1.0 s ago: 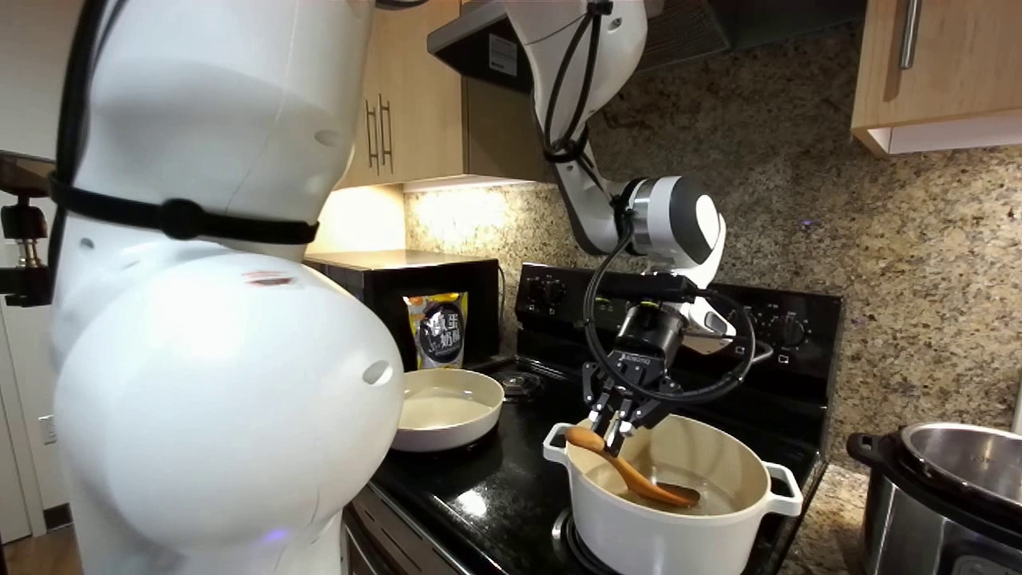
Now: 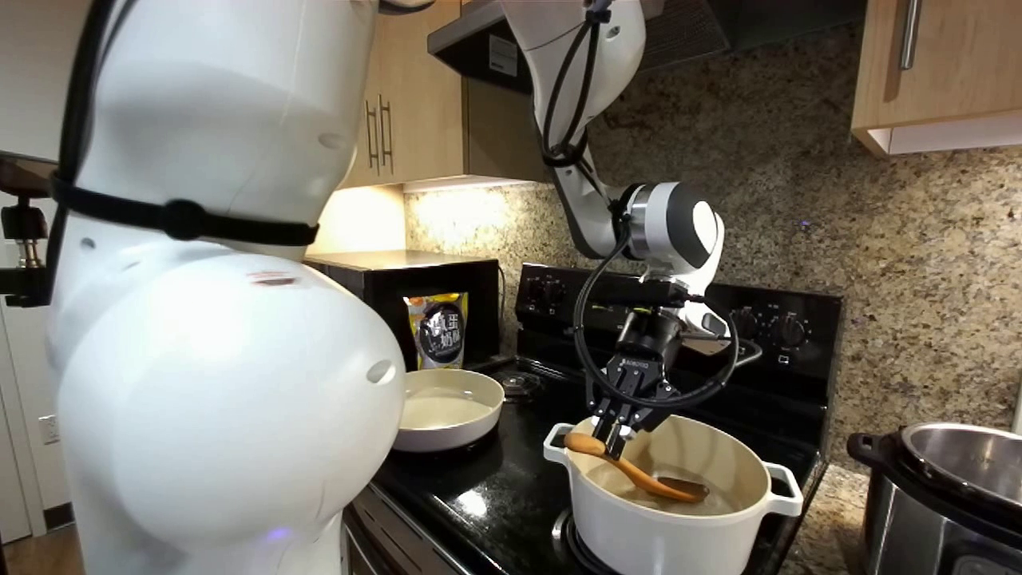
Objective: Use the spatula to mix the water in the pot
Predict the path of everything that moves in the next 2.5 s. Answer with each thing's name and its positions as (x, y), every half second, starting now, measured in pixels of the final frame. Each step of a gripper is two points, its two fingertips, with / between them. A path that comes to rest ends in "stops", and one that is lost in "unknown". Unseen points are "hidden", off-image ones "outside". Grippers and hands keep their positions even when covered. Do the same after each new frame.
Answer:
gripper: (612, 457)/(598, 452) (610, 465)/(597, 459) (632, 472)/(606, 459) (646, 466)/(599, 445) (647, 438)/(592, 415) (640, 415)/(584, 389)

